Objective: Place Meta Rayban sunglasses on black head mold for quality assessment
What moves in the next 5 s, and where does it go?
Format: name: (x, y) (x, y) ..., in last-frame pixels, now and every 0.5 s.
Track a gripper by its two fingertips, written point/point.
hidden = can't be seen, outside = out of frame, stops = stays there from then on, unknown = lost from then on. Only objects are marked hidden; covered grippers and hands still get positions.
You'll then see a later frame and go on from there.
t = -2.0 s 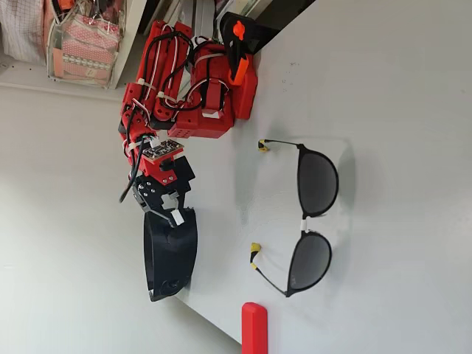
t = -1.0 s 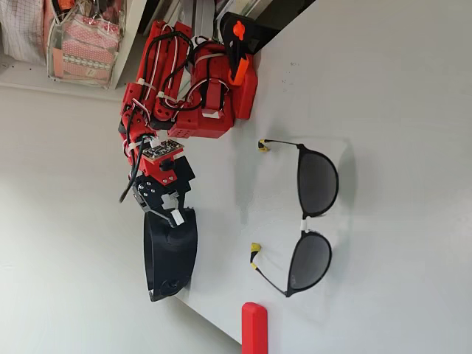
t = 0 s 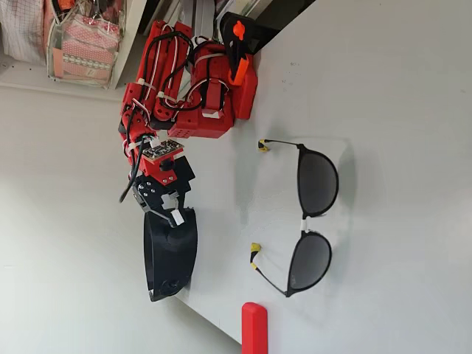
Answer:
black robot gripper: (175, 226)/(184, 221) (175, 226)/(184, 221) (175, 226)/(184, 221) (175, 226)/(184, 221) (200, 210)/(208, 204) (189, 207)/(193, 198) (166, 224)/(168, 213) (181, 236)/(187, 231) (222, 238)/(234, 243) (263, 241)/(281, 254) (288, 237)/(306, 252)

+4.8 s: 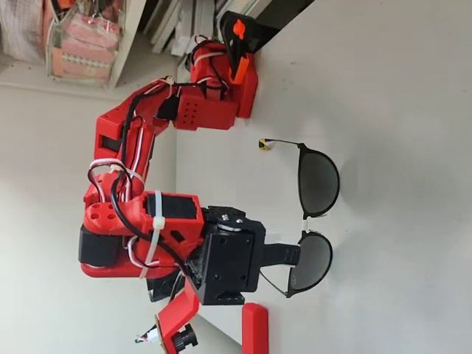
black sunglasses: (304, 218) (304, 218) (304, 218) (304, 218) (304, 218) (304, 218) (307, 218) (307, 218) (309, 218) (307, 221) (292, 223)
black robot gripper: (281, 239)/(299, 255) (299, 233)/(316, 247) (304, 227)/(320, 240) (312, 226)/(328, 238) (318, 221)/(333, 232) (318, 221)/(332, 232) (318, 222)/(329, 231) (318, 222)/(328, 231) (317, 225)/(325, 230) (314, 227)/(321, 231) (296, 227)/(302, 230)

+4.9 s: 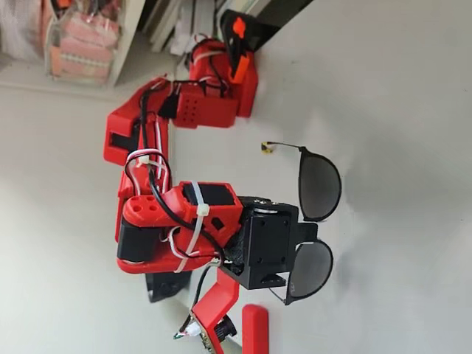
black sunglasses: (305, 223) (241, 219) (214, 208) (196, 222) (184, 235) (171, 234) (170, 235) (185, 240) (201, 245) (194, 249) (181, 252)
black robot gripper: (311, 229)/(317, 232) (237, 220)/(242, 222) (206, 209)/(211, 210) (188, 219)/(192, 217) (177, 225)/(179, 218) (170, 215)/(171, 207) (173, 211)/(173, 203) (189, 216)/(189, 208) (204, 220)/(204, 214) (197, 223)/(197, 217) (184, 226)/(185, 220)

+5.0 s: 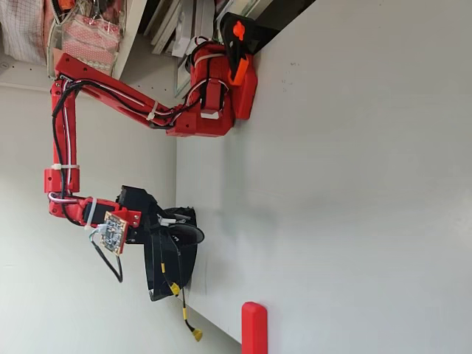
black sunglasses: (181, 252) (153, 239) (119, 227) (129, 203) (140, 187) (151, 187) (159, 193) (166, 199) (173, 204) (172, 208) (170, 210)
black robot gripper: (184, 226)/(185, 220) (156, 218)/(156, 211) (125, 204)/(128, 198) (135, 181)/(137, 175) (145, 167)/(146, 161) (155, 168)/(155, 162) (163, 174)/(164, 168) (172, 180)/(173, 174) (178, 185)/(179, 179) (176, 189)/(177, 183) (174, 190)/(176, 184)

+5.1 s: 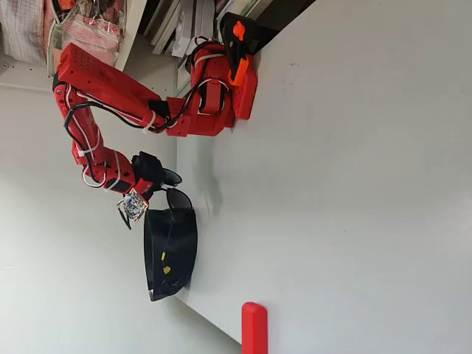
black sunglasses: (170, 210) (164, 215) (169, 212) (170, 212) (173, 215) (169, 219) (165, 223) (166, 225) (166, 227) (163, 231) (163, 232)
black robot gripper: (174, 190)/(176, 184) (169, 195)/(171, 190) (175, 192)/(177, 187) (176, 193)/(178, 187) (178, 197)/(181, 191) (175, 201)/(177, 195) (171, 204)/(173, 198) (172, 207)/(174, 201) (172, 210)/(175, 204) (168, 213)/(171, 207) (169, 214)/(171, 208)

